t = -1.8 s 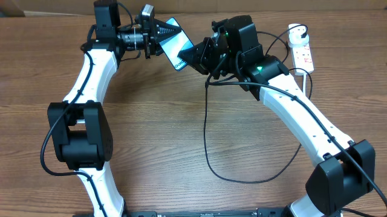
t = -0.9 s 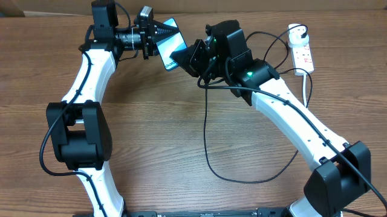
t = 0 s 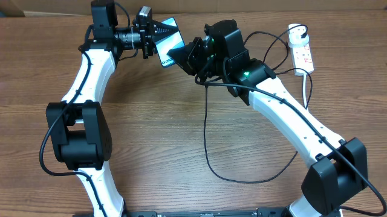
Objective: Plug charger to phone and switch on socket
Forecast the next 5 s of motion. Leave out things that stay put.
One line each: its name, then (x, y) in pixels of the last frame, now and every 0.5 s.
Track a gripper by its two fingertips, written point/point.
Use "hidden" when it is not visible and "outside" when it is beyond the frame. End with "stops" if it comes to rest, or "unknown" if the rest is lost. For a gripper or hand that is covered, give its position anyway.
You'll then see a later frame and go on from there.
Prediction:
Galaxy smartphone: (169, 42) (167, 40) (171, 39) (174, 37) (175, 37) (178, 37) (182, 36) (185, 32) (187, 30) (187, 30) (184, 27)
robot's left gripper: (179, 37)/(179, 33) (178, 36)/(178, 32) (181, 35)/(181, 31) (183, 30)/(183, 27) (184, 28)/(184, 25) (190, 34)/(191, 24) (196, 35)/(196, 27) (196, 28)/(196, 21) (196, 24)/(196, 22) (196, 23)/(196, 23) (191, 18)/(191, 18)
robot's right gripper: (171, 58)/(171, 59) (169, 57)/(169, 57) (171, 55)/(171, 55) (173, 53)/(173, 53) (174, 52)/(174, 52) (176, 57)/(176, 57) (184, 57)/(184, 57) (188, 53)/(189, 53) (190, 50)/(190, 50) (190, 49)/(191, 50) (200, 40)/(206, 52)

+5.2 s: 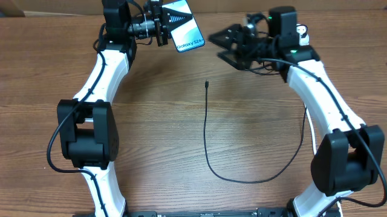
Galaxy smartphone: (183, 26) (178, 29) (178, 33) (177, 41) (167, 38) (165, 34) (167, 38) (170, 41) (166, 35) (162, 32) (162, 37)
robot's left gripper: (189, 18)/(189, 18) (186, 21)/(186, 21) (186, 28)/(186, 28) (183, 35)/(183, 35) (167, 29)/(167, 29) (174, 35)/(174, 35) (174, 34)/(174, 34) (176, 37)/(176, 37) (171, 30)/(171, 29) (167, 27)/(167, 27) (169, 34)/(169, 34)
robot's right gripper: (212, 42)/(220, 55) (230, 70)/(244, 81) (232, 87)/(251, 95) (234, 84)/(259, 90) stops

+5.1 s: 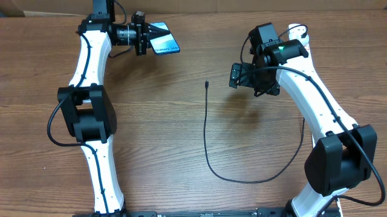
Galaxy smartphone: (163, 39) (163, 37) (161, 34) (161, 34) (162, 34) (166, 35) (168, 36) (163, 35) (156, 34) stops
robot's left gripper: (169, 34)/(169, 34) (169, 32)/(169, 32) (169, 29)/(169, 29) (169, 29)/(169, 29) (169, 29)/(169, 29) (173, 30)/(173, 30) (176, 31)/(176, 31) (165, 29)/(165, 29) stops
robot's right gripper: (232, 84)/(260, 89) (232, 84)/(260, 89) (232, 84)/(260, 89) (232, 84)/(260, 89) (232, 84)/(260, 89) (232, 84)/(260, 89) (224, 75)/(251, 80) (207, 81)/(225, 80) (203, 80)/(217, 78) (203, 83)/(213, 81) (204, 85)/(211, 84)

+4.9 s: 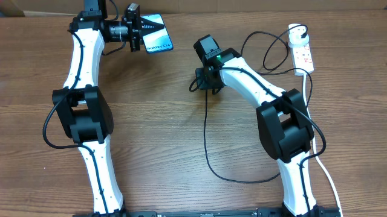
Galaxy smartphone: (156, 34) (156, 34) (156, 34) (156, 34) (156, 34) (155, 33) (162, 35) (171, 37) (178, 39) (178, 38) (178, 35)
black charger cable: (261, 107) (261, 107) (261, 107) (261, 107) (261, 110) (259, 108) (257, 107) (255, 105) (254, 104) stops
robot's left gripper: (163, 28)/(163, 28) (163, 28)/(163, 28) (163, 28)/(163, 28) (163, 28)/(163, 28) (163, 28)/(163, 28) (163, 27)/(163, 27) (168, 28)/(168, 27) (188, 33)/(188, 33) (188, 33)/(188, 33) (188, 32)/(188, 32) (187, 27)/(187, 27)
robot's right gripper: (204, 84)/(211, 84) (204, 86)/(211, 85) (204, 87)/(210, 86) (207, 87)/(207, 87) (201, 96)/(201, 96) (194, 85)/(194, 85) (188, 88)/(188, 88) (185, 84)/(185, 84) (183, 77)/(183, 77) (181, 73)/(181, 73) (182, 71)/(182, 71)

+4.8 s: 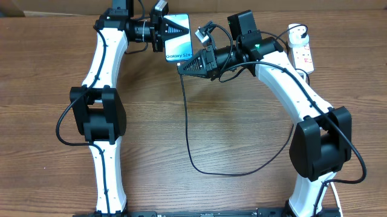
robot's right gripper: (181, 72)/(181, 72) (183, 70)/(183, 70) (182, 66)/(182, 66) (182, 65)/(182, 65) (181, 63)/(181, 63) (181, 63)/(181, 63) (187, 60)/(187, 60) (186, 61)/(186, 61) (182, 64)/(182, 64) stops

